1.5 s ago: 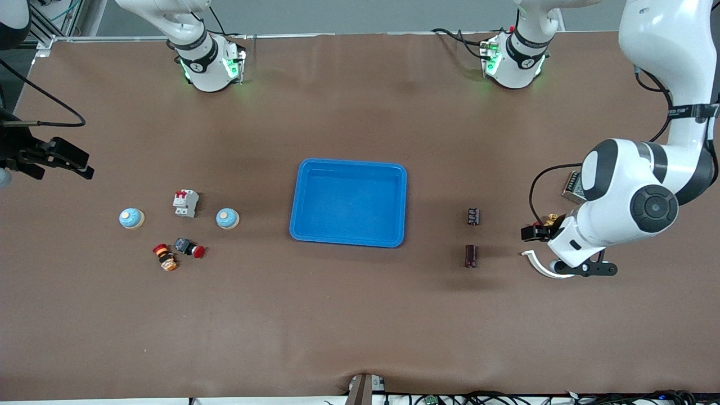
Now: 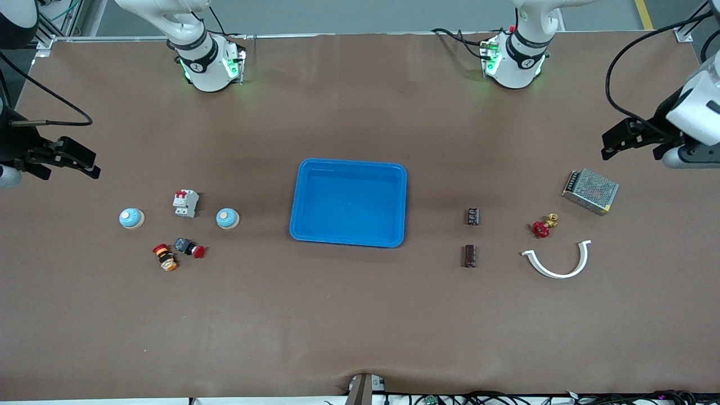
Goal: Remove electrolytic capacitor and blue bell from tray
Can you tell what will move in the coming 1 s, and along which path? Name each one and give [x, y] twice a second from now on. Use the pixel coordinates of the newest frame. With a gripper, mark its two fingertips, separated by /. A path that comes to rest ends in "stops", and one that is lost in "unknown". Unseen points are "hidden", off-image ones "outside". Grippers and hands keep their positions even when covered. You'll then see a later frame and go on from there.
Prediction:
robot's left gripper: [604, 157]/[651, 157] [604, 142]/[653, 145] [598, 144]/[647, 150]

